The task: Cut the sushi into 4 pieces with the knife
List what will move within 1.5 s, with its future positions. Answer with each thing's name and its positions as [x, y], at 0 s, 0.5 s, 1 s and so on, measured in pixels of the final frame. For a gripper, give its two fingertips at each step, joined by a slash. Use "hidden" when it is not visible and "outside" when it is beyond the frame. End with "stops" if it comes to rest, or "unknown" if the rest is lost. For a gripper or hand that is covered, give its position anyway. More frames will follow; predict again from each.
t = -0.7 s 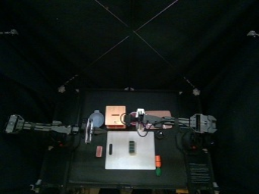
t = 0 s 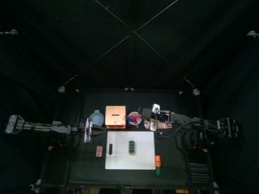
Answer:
red knife: [130, 121] [131, 126] [130, 128] [130, 128]
left gripper: [106, 131]/[106, 129] [111, 135]/[110, 124] [119, 135]/[118, 125] [121, 133]/[121, 125]
right gripper: [140, 124]/[140, 121] [141, 127]/[141, 125] [141, 129]/[141, 127] [141, 129]/[141, 127]

